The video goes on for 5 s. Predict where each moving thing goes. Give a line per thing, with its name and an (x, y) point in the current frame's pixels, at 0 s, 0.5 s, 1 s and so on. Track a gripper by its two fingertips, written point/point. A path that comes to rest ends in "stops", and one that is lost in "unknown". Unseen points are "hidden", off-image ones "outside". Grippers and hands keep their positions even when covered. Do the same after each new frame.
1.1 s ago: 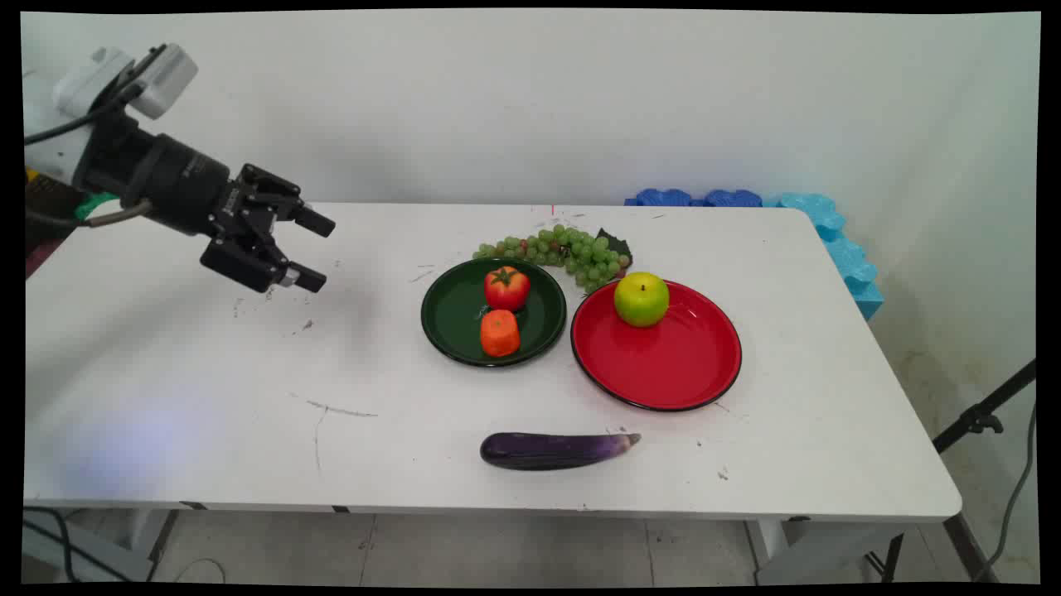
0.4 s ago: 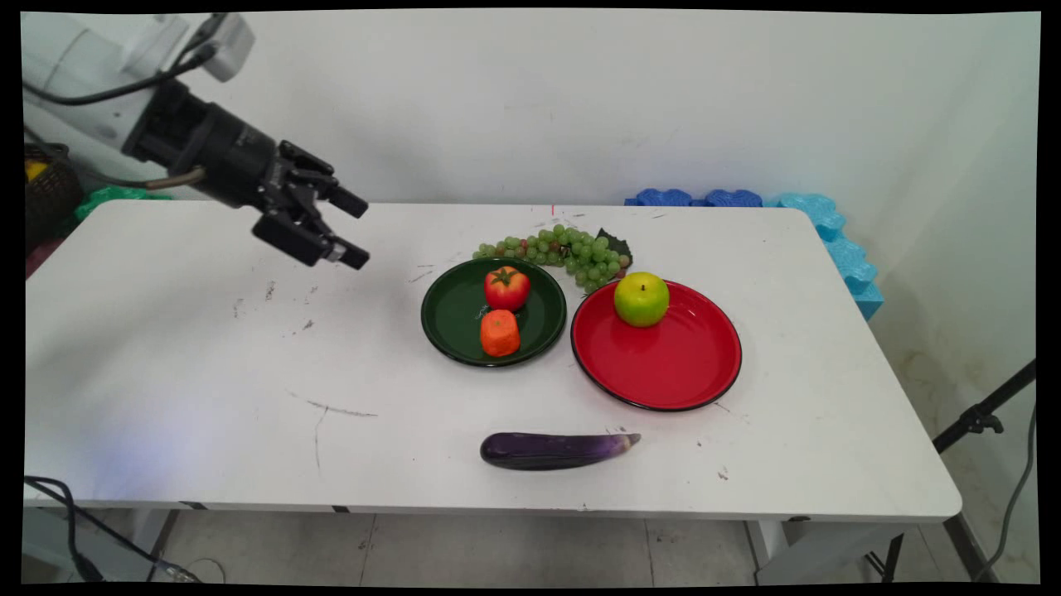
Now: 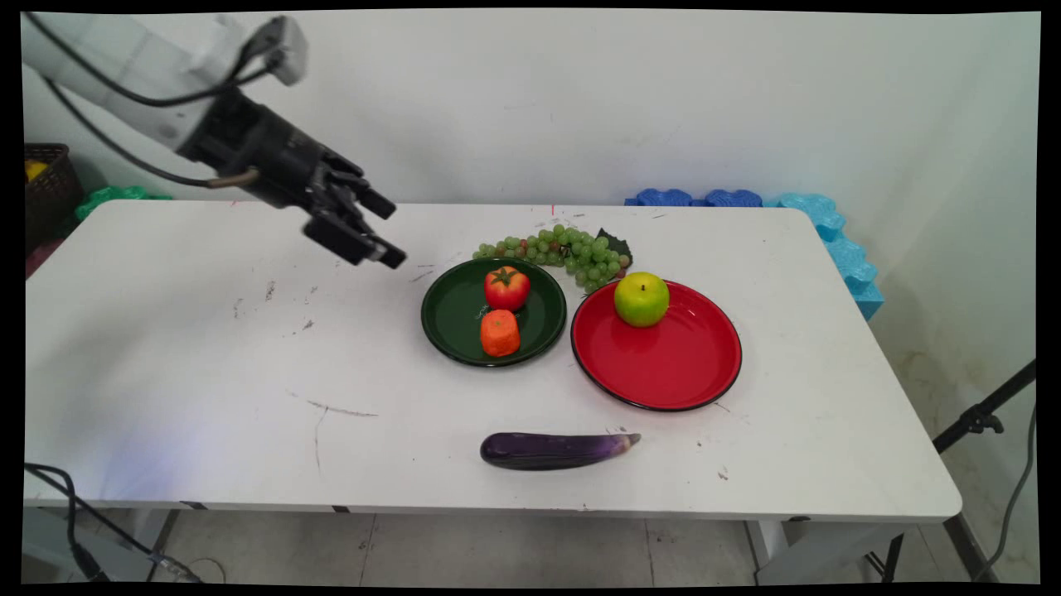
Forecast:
orange carrot piece: (499, 333) (499, 333) (499, 333) (499, 333) (499, 333) (499, 333) (503, 333) (509, 308) (523, 272) (555, 275) (561, 309)
black robot gripper: (403, 260)/(393, 212) (454, 285)/(440, 237) (484, 310)/(474, 268) (499, 330)/(488, 290) (504, 343)/(494, 301) (507, 344)/(498, 310) (510, 341)/(503, 317) (515, 315)/(509, 292) (531, 279)/(524, 257) (562, 281)/(553, 258) (567, 317)/(559, 293)

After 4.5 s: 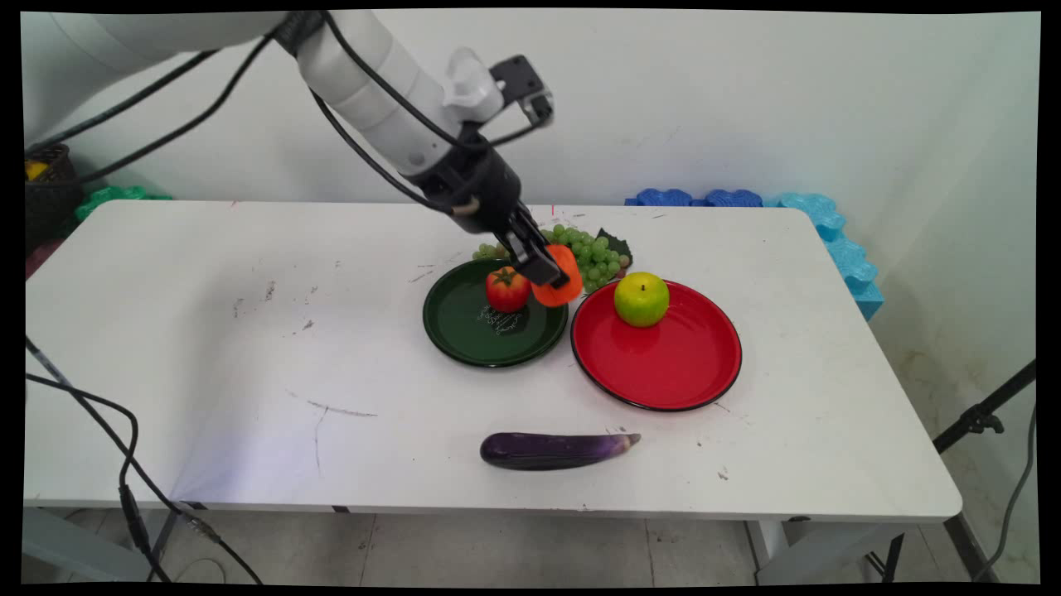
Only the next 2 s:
orange carrot piece: (557, 275) (561, 311) (565, 348) (566, 372) (564, 389)
black robot gripper: (564, 281)/(555, 258) (568, 319)/(559, 295) (572, 357)/(564, 333) (572, 383)/(564, 355) (570, 400)/(563, 366)

